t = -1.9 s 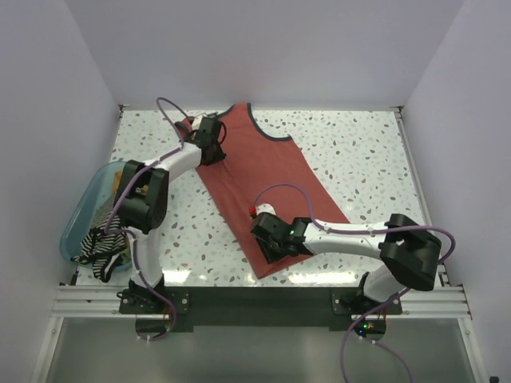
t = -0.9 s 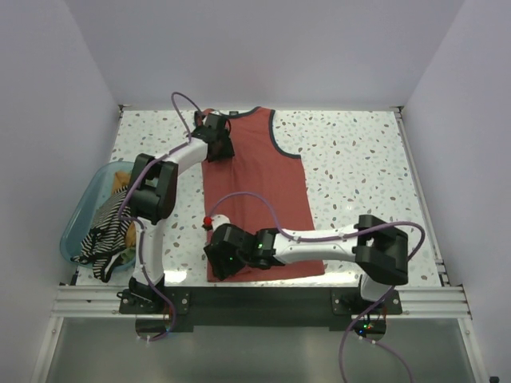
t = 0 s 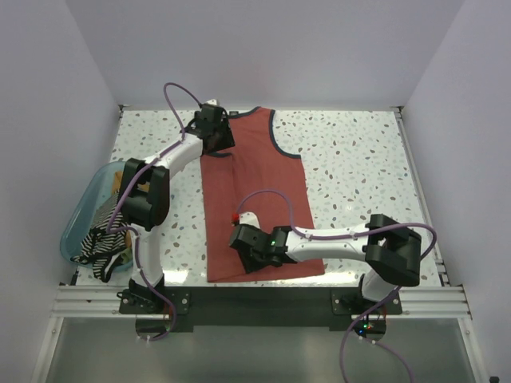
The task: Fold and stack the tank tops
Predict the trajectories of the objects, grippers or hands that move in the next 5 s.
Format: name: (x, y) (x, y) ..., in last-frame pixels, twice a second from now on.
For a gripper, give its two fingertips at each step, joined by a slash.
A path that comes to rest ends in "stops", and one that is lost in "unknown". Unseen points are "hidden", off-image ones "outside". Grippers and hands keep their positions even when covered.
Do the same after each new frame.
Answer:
robot's left gripper: (220, 147)/(233, 143) (220, 147)/(233, 144) (220, 147)/(232, 144) (221, 148)/(233, 144) (222, 155)/(233, 152) (225, 176)/(236, 173) (247, 216)/(258, 216) (216, 230)/(226, 227) (200, 229)/(210, 226) (197, 212)/(207, 210) (217, 199)/(230, 200)
robot's right gripper: (245, 267)/(254, 262) (245, 269)/(250, 266) (247, 267)/(247, 267) (247, 270)/(247, 270) (250, 275)/(260, 271) (285, 186)/(297, 187) (302, 168)/(312, 169) (299, 156)/(307, 157) (301, 158)/(302, 158) (316, 165)/(317, 165) (320, 172)/(321, 173)

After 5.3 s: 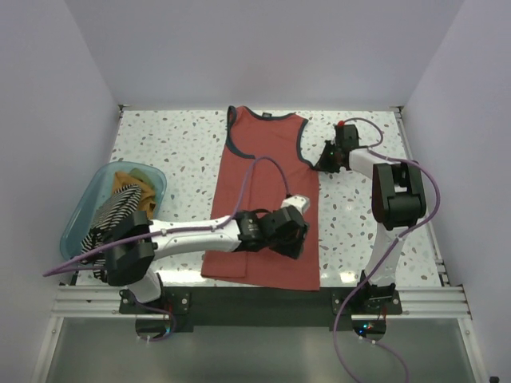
red tank top with dark trim: (265, 200) (265, 200) (265, 200) (265, 200) (265, 200) (266, 200) (266, 200) (263, 199) (258, 197) stops
robot's left gripper: (285, 243)/(301, 250) (315, 281)/(328, 289) (314, 284)/(323, 289) (315, 284)/(315, 284) (308, 279)/(308, 279) (308, 280)/(308, 280) (311, 284)/(311, 284) (296, 277)/(296, 277) (266, 271)/(266, 271) (250, 272)/(250, 272) (244, 274)/(244, 274)
robot's right gripper: (316, 168)/(317, 168) (322, 167)/(327, 169) (332, 160)/(336, 162) (328, 165)/(333, 168) (315, 169)/(321, 172) (319, 171)/(326, 173) (324, 172)/(325, 172) (321, 171)/(321, 171) (294, 154)/(295, 154) (275, 153)/(276, 154) (265, 156)/(266, 156)

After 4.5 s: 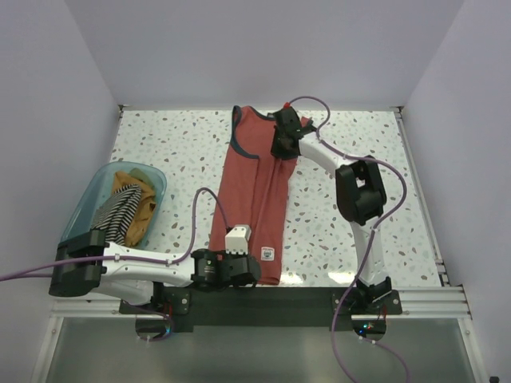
red tank top with dark trim: (256, 195) (256, 194) (255, 194) (255, 194) (255, 194) (255, 194) (255, 186) (262, 177) stops
robot's left gripper: (250, 272)/(250, 272) (244, 274)/(244, 274) (244, 275)/(244, 275) (244, 276)/(244, 276) (240, 259)/(253, 259) (219, 235)/(232, 233) (216, 231)/(229, 229) (215, 222)/(231, 219) (207, 241)/(224, 238) (210, 241)/(225, 238) (217, 238)/(225, 237)
robot's right gripper: (275, 153)/(276, 154) (265, 156)/(266, 156) (260, 159)/(260, 159) (255, 159)/(262, 160) (251, 152)/(268, 152) (255, 168)/(269, 168) (253, 156)/(267, 156) (256, 143)/(277, 141) (269, 142)/(292, 143) (287, 229)/(304, 231) (284, 247)/(298, 250)

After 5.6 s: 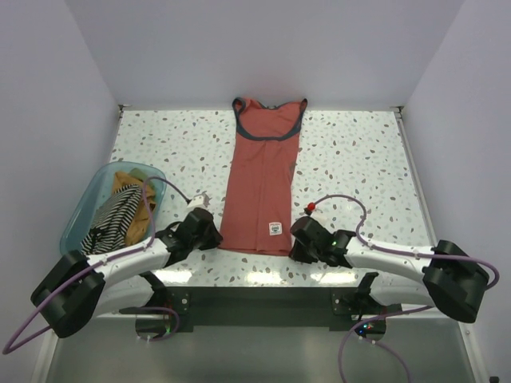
red tank top with dark trim: (262, 176) (262, 179) (262, 181) (262, 182) (261, 187) (259, 201) (259, 188) (259, 178) (259, 170) stops
robot's left gripper: (221, 239)/(221, 239) (225, 250)/(225, 250) (225, 252)/(225, 252) (224, 254)/(224, 254) (226, 259)/(226, 259) (223, 281)/(223, 281) (227, 243)/(227, 243) (228, 195)/(228, 195) (225, 168)/(227, 167) (213, 162)/(226, 157) (236, 194)/(237, 193)
robot's right gripper: (290, 255)/(291, 256) (287, 255)/(298, 256) (289, 254)/(305, 256) (288, 254)/(296, 255) (287, 266)/(288, 266) (294, 285)/(294, 285) (289, 238)/(289, 238) (288, 192)/(289, 192) (283, 168)/(284, 168) (282, 161)/(298, 165) (259, 168)/(272, 169)

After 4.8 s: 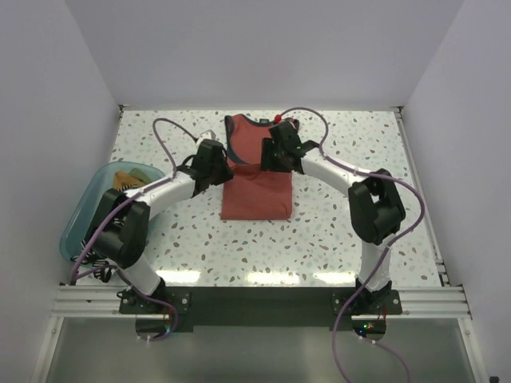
red tank top with dark trim: (259, 168) (259, 168) (259, 168) (259, 169) (259, 170) (259, 170) (259, 170) (259, 175) (261, 186) (263, 199) (263, 199)
robot's left gripper: (228, 176)/(233, 174) (234, 202)/(235, 202) (233, 203)/(236, 202) (267, 198)/(271, 198) (279, 217)/(282, 217) (278, 217)/(283, 218) (244, 168)/(248, 168) (241, 189)/(243, 189) (245, 216)/(248, 216) (228, 215)/(243, 211) (221, 255)/(234, 250)
robot's right gripper: (262, 167)/(275, 168) (270, 166)/(281, 167) (276, 162)/(292, 163) (284, 165)/(293, 165) (291, 161)/(291, 161) (288, 160)/(305, 160) (271, 162)/(288, 162) (267, 184)/(283, 185) (275, 211)/(292, 211) (294, 205)/(317, 208) (300, 247)/(315, 252)

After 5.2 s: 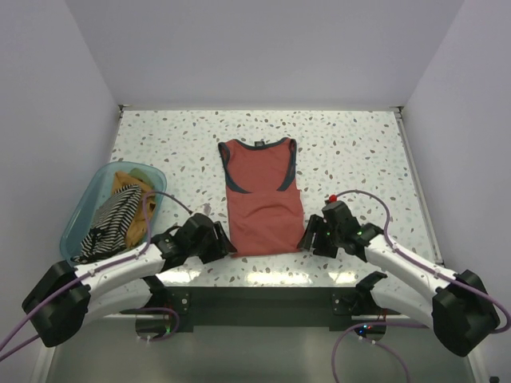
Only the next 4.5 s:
red tank top with dark trim: (263, 199) (263, 199) (264, 202) (266, 214) (266, 209) (265, 191) (264, 180) stops
robot's left gripper: (224, 255)/(235, 250) (231, 256)/(239, 252) (235, 254)/(235, 254) (235, 277)/(235, 277) (235, 234)/(235, 234) (233, 163)/(233, 163) (226, 142)/(239, 135) (241, 167)/(242, 166) (239, 188)/(239, 188) (239, 189)/(239, 189)
robot's right gripper: (298, 247)/(312, 252) (295, 243)/(303, 247) (302, 247)/(302, 247) (301, 272)/(302, 272) (297, 238)/(297, 238) (299, 169)/(299, 170) (296, 142)/(311, 147) (275, 172)/(289, 174) (277, 170)/(293, 171) (292, 159)/(315, 162)

